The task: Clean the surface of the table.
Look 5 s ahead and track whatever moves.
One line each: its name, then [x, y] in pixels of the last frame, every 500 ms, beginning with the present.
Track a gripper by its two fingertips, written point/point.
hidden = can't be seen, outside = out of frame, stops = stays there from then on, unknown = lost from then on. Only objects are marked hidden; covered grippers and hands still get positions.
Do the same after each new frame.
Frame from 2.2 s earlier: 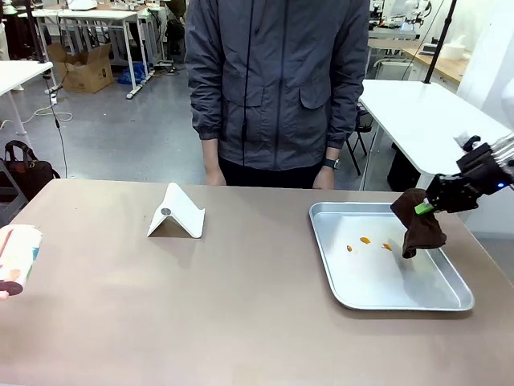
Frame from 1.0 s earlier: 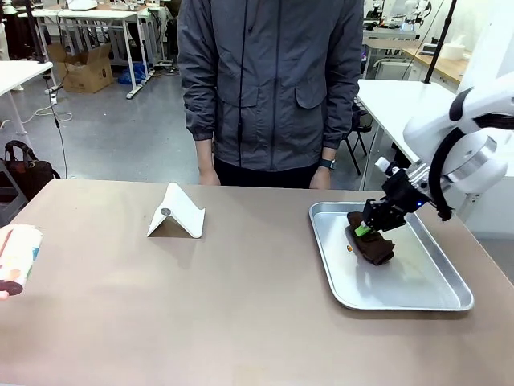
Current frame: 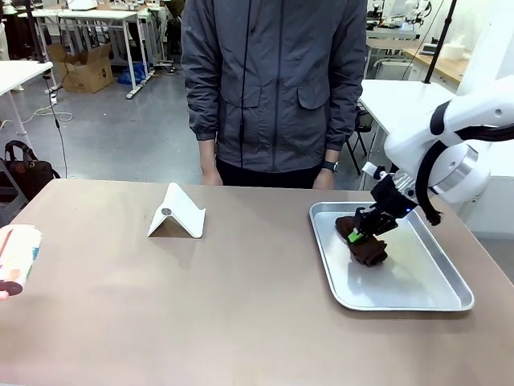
brown cloth: [361, 241] [381, 242] [379, 243] [382, 222] [408, 198] [400, 205] [400, 205] [400, 205] [377, 192] [319, 182] [271, 205]
pink lint roller with black handle: [11, 262] [11, 262] [11, 262] [11, 262] [11, 262] [11, 262] [11, 262] [12, 262] [17, 240] [50, 180] [118, 131]
robot's left gripper: outside outside outside outside outside outside outside outside outside outside [109, 108]/[101, 118]
robot's right gripper: [354, 241]/[351, 241] [378, 239]/[375, 238] [369, 238]/[367, 235] [383, 208]/[383, 203] [413, 187]/[414, 181] [404, 193]/[406, 187] [405, 193]/[406, 187] [405, 193]/[406, 187] [388, 181]/[388, 176] [312, 160]/[310, 154] [264, 194]/[261, 190]

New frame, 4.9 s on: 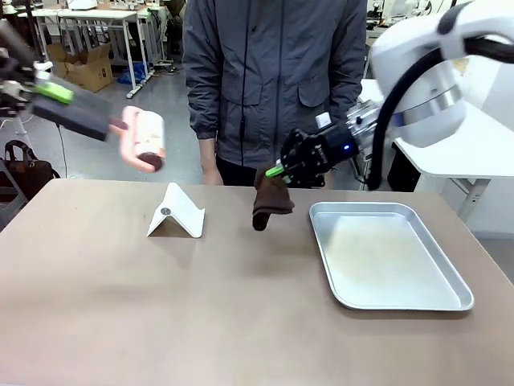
brown cloth: [271, 196] [267, 238] [287, 244] [287, 242] [287, 241] [286, 242] [283, 246] stops
pink lint roller with black handle: [104, 123] [173, 162] [188, 175] [191, 178] [192, 180] [191, 185] [188, 196] [189, 195] [189, 199] stops
robot's left gripper: [81, 101]/[75, 112] [163, 138]/[153, 144] [180, 152]/[171, 156] [185, 157]/[176, 161] [185, 158]/[177, 162] [183, 168]/[174, 172] [180, 178]/[171, 181] [182, 175]/[174, 178] [183, 179]/[175, 183] [181, 179]/[174, 182] [176, 179]/[168, 183]
robot's right gripper: [268, 185]/[266, 181] [266, 227]/[262, 224] [291, 234]/[287, 231] [291, 230]/[287, 228] [291, 230]/[287, 228] [289, 232]/[286, 230] [283, 238]/[279, 236] [282, 241]/[278, 239] stops

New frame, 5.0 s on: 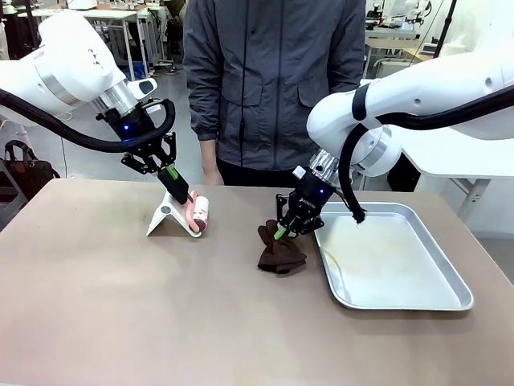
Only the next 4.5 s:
robot's left gripper: [176, 179]/[168, 183] [176, 179]/[168, 183] [173, 186]/[156, 193] [173, 176]/[141, 190] [172, 173]/[140, 189] [140, 197]/[110, 220] [110, 223]/[100, 250] [72, 191]/[87, 224] [83, 192]/[95, 224] [82, 192]/[94, 225]
robot's right gripper: [280, 242]/[276, 240] [280, 243]/[276, 241] [285, 247]/[272, 239] [293, 248]/[266, 233] [292, 242]/[264, 224] [313, 237]/[292, 216] [356, 263]/[355, 233] [374, 234]/[390, 196] [372, 215]/[385, 179] [372, 220]/[386, 184]

